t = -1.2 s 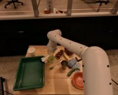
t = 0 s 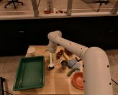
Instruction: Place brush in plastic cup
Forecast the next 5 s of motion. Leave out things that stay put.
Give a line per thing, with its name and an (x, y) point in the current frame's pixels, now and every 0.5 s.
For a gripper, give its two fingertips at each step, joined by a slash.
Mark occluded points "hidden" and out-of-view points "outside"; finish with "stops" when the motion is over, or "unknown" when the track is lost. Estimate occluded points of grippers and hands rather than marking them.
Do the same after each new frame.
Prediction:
robot's right gripper: (54, 61)/(45, 54) (54, 61)/(45, 54) (55, 60)/(46, 54) (55, 60)/(46, 53) (55, 59)/(46, 52) stops

